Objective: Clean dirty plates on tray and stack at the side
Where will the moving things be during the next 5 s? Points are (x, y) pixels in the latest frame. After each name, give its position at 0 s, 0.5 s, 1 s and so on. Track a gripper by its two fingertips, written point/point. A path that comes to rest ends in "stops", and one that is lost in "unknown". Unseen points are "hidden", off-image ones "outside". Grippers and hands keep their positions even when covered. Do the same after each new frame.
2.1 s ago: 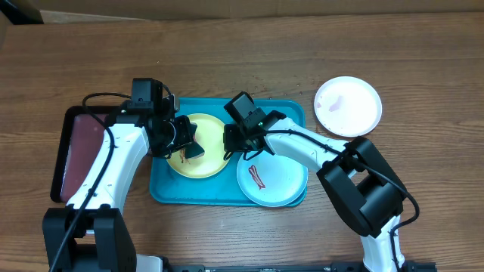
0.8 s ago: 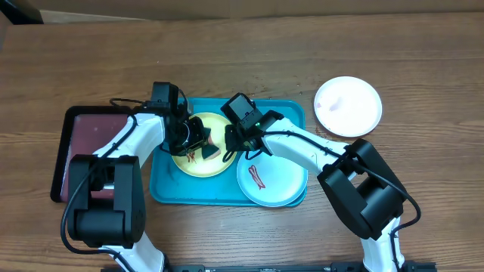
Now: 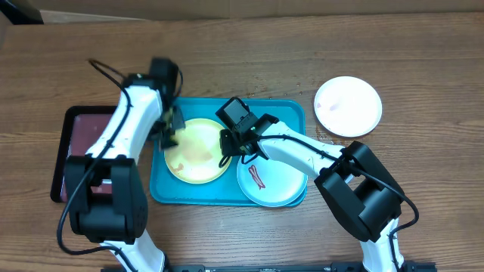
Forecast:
yellow plate: (197, 151) (199, 150) (194, 153) (200, 146) (190, 123) (189, 109) (231, 99) (298, 91) (365, 93) (346, 106) (346, 106)
green and pink sponge: (169, 139) (199, 141) (170, 163) (148, 138) (97, 147) (86, 152) stops
robot's left gripper: (164, 134)/(164, 134) (198, 133)/(198, 133) (170, 160)/(170, 160) (137, 137)/(137, 136) (83, 144)/(83, 144) stops
robot's right gripper: (233, 145)/(233, 145) (234, 143)/(234, 143) (233, 143)/(233, 143) (235, 139)/(235, 139) (225, 106)/(225, 106) (201, 103)/(201, 103) (228, 98)/(228, 98) (303, 92)/(303, 92) (395, 110)/(395, 110) (360, 113)/(374, 121) (298, 147)/(320, 149)

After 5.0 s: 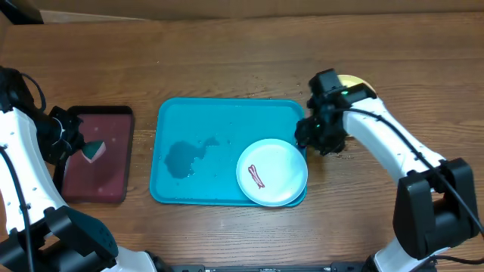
light blue plate: (272, 172) (272, 172) (272, 172) (271, 171) (252, 159) (232, 156) (229, 155) stops
green and pink sponge: (89, 150) (89, 150) (89, 150) (89, 150) (90, 150) (137, 130) (159, 127) (172, 128) (186, 130) (210, 140) (231, 148)
robot's left gripper: (83, 146)/(83, 146) (83, 146)/(83, 146) (83, 146)/(83, 146) (83, 146)/(83, 146) (83, 146)/(83, 146) (127, 122)/(128, 122) (172, 115)/(172, 115) (170, 116)/(170, 116) (179, 118)/(179, 118) (221, 133)/(221, 133) (231, 143)/(231, 143)
robot's right gripper: (298, 147)/(320, 149) (298, 161)/(312, 161) (299, 162)/(310, 162) (305, 169)/(308, 169) (288, 160)/(288, 160) (263, 156)/(263, 156) (249, 143)/(271, 143) (259, 148)/(269, 147) (264, 150)/(264, 150) stops

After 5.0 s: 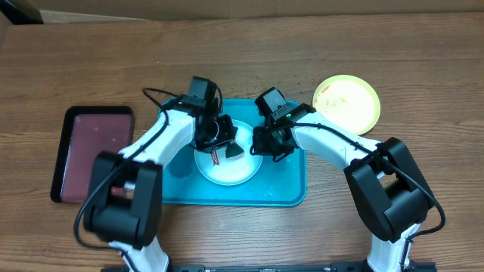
light blue plate: (228, 153) (225, 153) (224, 153) (221, 154) (217, 156) (218, 149) (223, 129) (213, 113) (212, 105) (250, 91) (330, 86)
green and pink sponge: (231, 148) (222, 154) (189, 138) (190, 149) (190, 161) (170, 166) (118, 160) (92, 165) (89, 171) stops
robot's left gripper: (231, 143)/(231, 143) (215, 149)/(215, 149) (183, 130)/(183, 130) (226, 144)/(226, 144) (211, 159)/(212, 159) (167, 160)/(167, 160) (120, 140)/(121, 139) (79, 169)/(79, 169) stops
robot's right gripper: (262, 149)/(262, 149) (259, 150)/(259, 150) (259, 151)/(259, 151) (259, 150)/(259, 151) (259, 151)/(259, 151) (254, 155)/(254, 155) (265, 126)/(265, 126) (245, 100)/(245, 100) (233, 99)/(233, 99) (277, 84)/(278, 84) (395, 97)/(395, 97)

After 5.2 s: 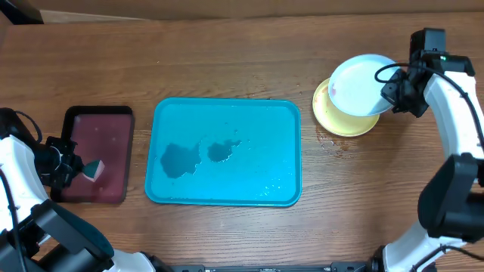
light blue plate: (364, 85) (346, 105) (346, 105) hidden (346, 105) stops
green and pink sponge: (89, 170) (88, 169) (87, 159) (94, 153) (94, 150) (92, 148) (91, 153) (90, 163) (91, 164) stops
robot's left gripper: (82, 169)/(82, 169) (82, 168)/(82, 168) (80, 158)/(80, 157) (87, 150)/(96, 124) (90, 154)/(96, 139) (76, 161)/(78, 159) (97, 130)/(97, 130) (81, 166)/(81, 166) (73, 160)/(73, 160) (85, 167)/(85, 167) (91, 151)/(91, 151)
robot's right gripper: (396, 103)/(396, 103) (360, 105)/(383, 118) (320, 109)/(346, 120) (272, 129)/(304, 127) (259, 141)/(292, 137) (261, 144)/(294, 140) stops

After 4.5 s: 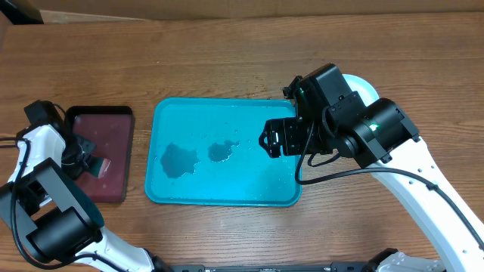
green and pink sponge: (93, 165) (93, 166) (94, 171) (96, 176) stops
black tray of reddish water: (93, 154) (96, 156) (97, 159) (99, 162) stops
robot's left gripper: (85, 167)/(85, 167) (91, 151)/(91, 151) (95, 171)/(95, 171) (88, 168)/(88, 168) (82, 169)/(82, 169) (90, 181)/(90, 181) (95, 160)/(95, 160) (104, 184)/(104, 184) (100, 175)/(100, 175) (64, 152)/(90, 116) (92, 203)/(132, 175)
robot's right gripper: (262, 143)/(295, 139) (262, 143)/(295, 139) (260, 142)/(295, 137) (261, 143)/(296, 138) (260, 142)/(295, 137) (260, 142)/(296, 137) (259, 142)/(297, 138) (259, 143)/(297, 138) (257, 138)/(295, 133) (293, 157)/(335, 153) (352, 202)/(394, 199)

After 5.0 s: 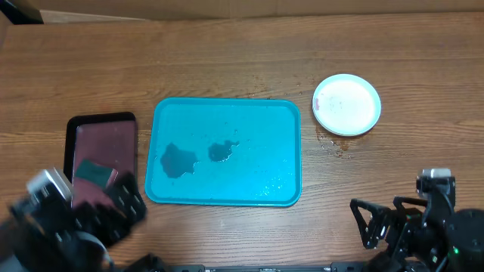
robot's left gripper: (92, 203)/(132, 175) (103, 223)/(147, 200) (103, 223)/(147, 200) (103, 223)/(147, 200) (103, 223)/(147, 199) (103, 223)/(147, 199) (103, 223)/(147, 199) (103, 223)/(147, 199) (109, 222)/(154, 203) (107, 224)/(153, 205) (130, 182)/(176, 188)
robot's right gripper: (352, 202)/(394, 199) (350, 197)/(392, 196) (350, 196)/(392, 195) (354, 192)/(397, 194) (349, 157)/(386, 155) (347, 154)/(384, 147) (353, 154)/(389, 151) (355, 154)/(395, 150) stops

